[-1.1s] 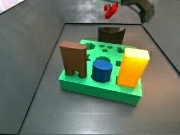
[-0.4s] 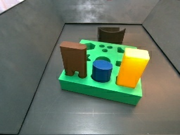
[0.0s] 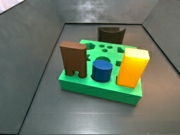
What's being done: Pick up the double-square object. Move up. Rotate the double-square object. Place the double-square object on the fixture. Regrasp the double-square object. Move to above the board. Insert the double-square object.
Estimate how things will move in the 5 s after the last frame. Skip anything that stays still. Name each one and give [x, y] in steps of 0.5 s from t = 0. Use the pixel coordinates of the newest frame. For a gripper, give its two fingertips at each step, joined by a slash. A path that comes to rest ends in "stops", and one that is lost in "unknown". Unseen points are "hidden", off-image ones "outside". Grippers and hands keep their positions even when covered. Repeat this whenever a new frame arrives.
red double-square object: hidden hidden [91, 0] [84, 0] [93, 0] [103, 0] [114, 4] [120, 17] [119, 25] [118, 32] [120, 33]
gripper: outside outside outside outside outside outside outside [130, 10]/[115, 8] [124, 23]/[113, 19] [121, 32]/[114, 26] [119, 33]/[116, 27]

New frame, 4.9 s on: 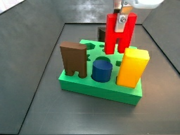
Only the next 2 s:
red double-square object: [120, 33] [123, 37] [127, 45] [130, 48] [132, 51]
gripper: [120, 32]/[115, 27] [121, 36]/[119, 30] [125, 45]/[125, 39] [129, 50]/[128, 43] [132, 49]/[131, 43]

